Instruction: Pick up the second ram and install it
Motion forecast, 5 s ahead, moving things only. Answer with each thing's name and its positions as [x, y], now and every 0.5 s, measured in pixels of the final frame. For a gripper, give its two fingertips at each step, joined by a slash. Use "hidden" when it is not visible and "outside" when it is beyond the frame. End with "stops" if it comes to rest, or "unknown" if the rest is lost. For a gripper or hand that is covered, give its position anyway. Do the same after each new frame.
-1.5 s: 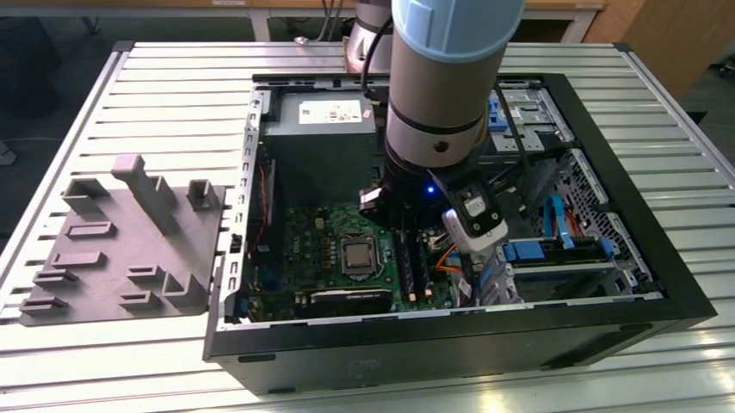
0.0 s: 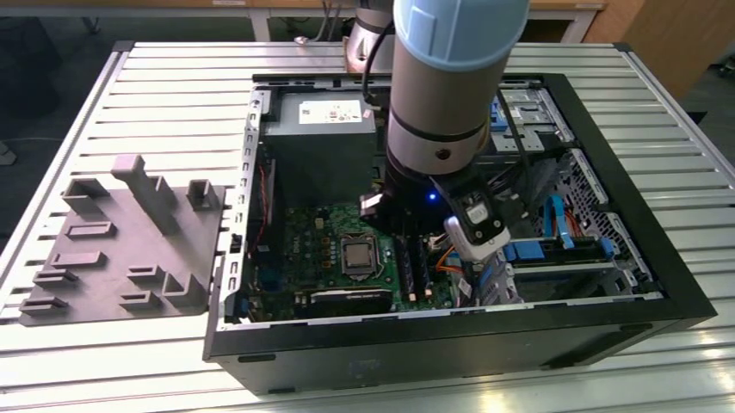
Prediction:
gripper: [410, 243]/[410, 243] [411, 246]/[410, 246] [411, 249]/[411, 249] [412, 251]/[411, 251] [412, 253]/[412, 253] stops

